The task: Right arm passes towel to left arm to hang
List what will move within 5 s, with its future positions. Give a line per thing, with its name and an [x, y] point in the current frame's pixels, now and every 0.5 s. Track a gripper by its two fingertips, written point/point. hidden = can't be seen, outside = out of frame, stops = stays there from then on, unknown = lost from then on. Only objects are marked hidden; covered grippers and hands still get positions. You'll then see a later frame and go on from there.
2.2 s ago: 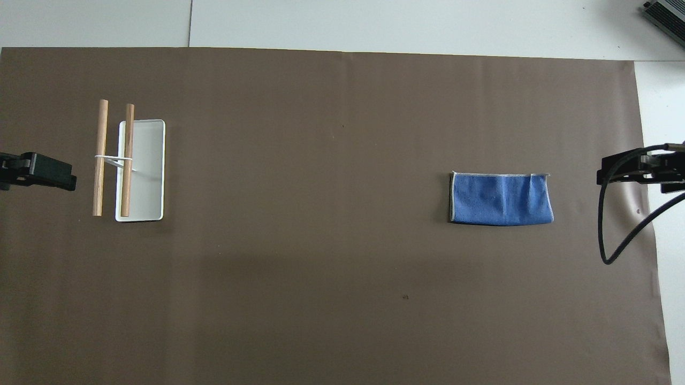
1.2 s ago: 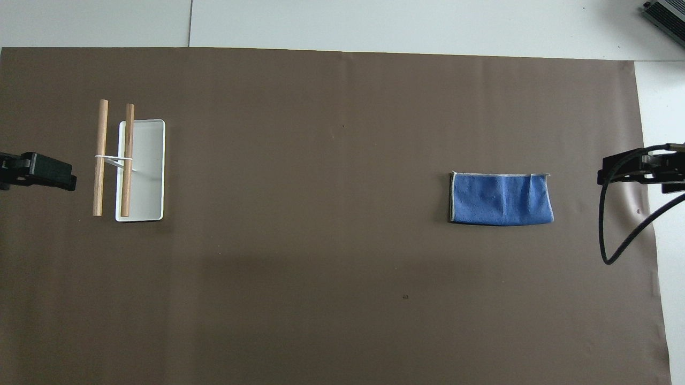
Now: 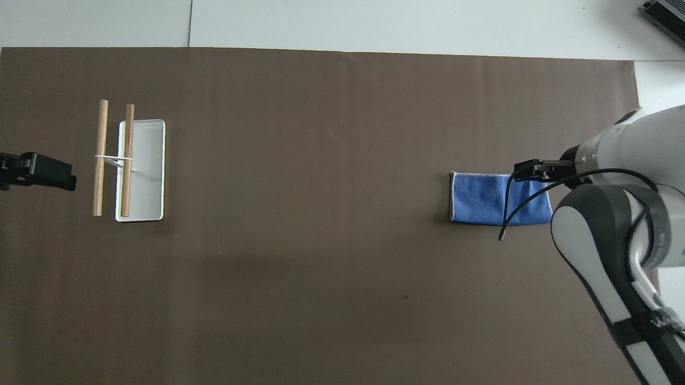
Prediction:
blue folded towel: [501, 199] [501, 199] [501, 199] [498, 196] [487, 190] [447, 174] [388, 160] [332, 155] [297, 153] stops
robot's left gripper: [69, 183]/[7, 183] [69, 183]/[7, 183] [69, 183]/[7, 183] [69, 183]/[7, 183] [69, 183]/[7, 183] [69, 183]/[7, 183] [76, 187]/[14, 186] [147, 170]/[95, 180] [223, 146]/[192, 180] [272, 131]/[259, 178] [291, 130]/[289, 179]
robot's right gripper: [565, 179]/[520, 176] [530, 185]/[491, 183] [516, 187]/[480, 188] [505, 189]/[484, 189] [482, 185]/[481, 185] [456, 163]/[455, 163] [398, 150]/[397, 150] [346, 142]/[346, 140] [314, 141]/[313, 140] stops

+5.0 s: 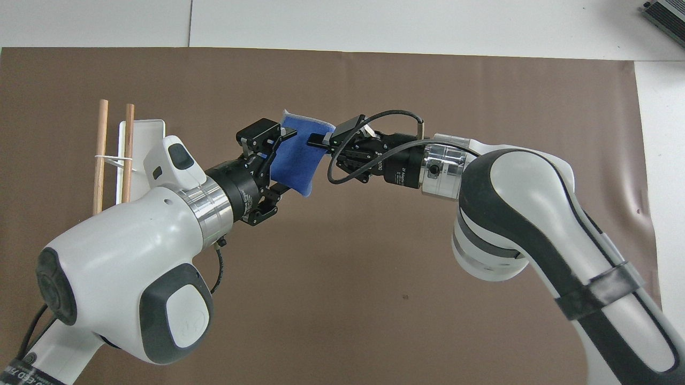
blue folded towel: [293, 153] [291, 154] [290, 151] [274, 151] [199, 132] [148, 128] [109, 135] [103, 139] [111, 140] [120, 140] [122, 140]
robot's left gripper: [290, 130]/[288, 178] [283, 132]/[283, 152] [279, 139]/[279, 141] [262, 131]/[262, 133] [178, 105]/[178, 107] [119, 100]/[120, 102] [62, 111]/[63, 112] [42, 121]/[47, 126] [33, 122]/[59, 148] [15, 116]/[40, 156] [36, 87]/[35, 127]
robot's right gripper: [309, 142]/[309, 140] [304, 145]/[304, 143] [306, 144]/[306, 142] [337, 148]/[320, 126] [407, 133]/[375, 120] [461, 130]/[420, 129] [551, 136]/[502, 134] [653, 167]/[593, 157] [666, 187]/[606, 175] stops

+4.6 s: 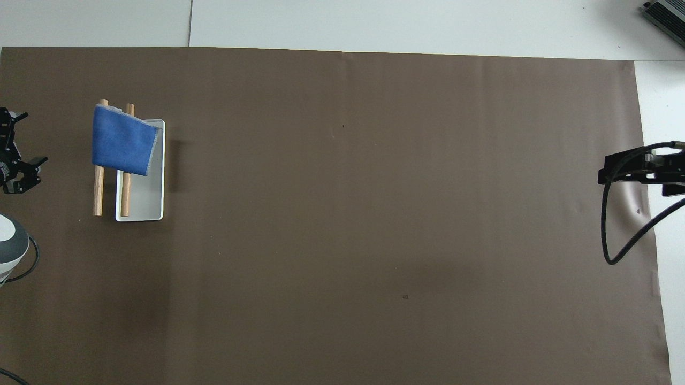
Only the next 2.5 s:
robot's left gripper: [19, 114]/[38, 155] [45, 83]/[39, 121] [81, 66]/[57, 93] [88, 65]/[43, 78] [92, 119]/[30, 111] [88, 157]/[24, 146]

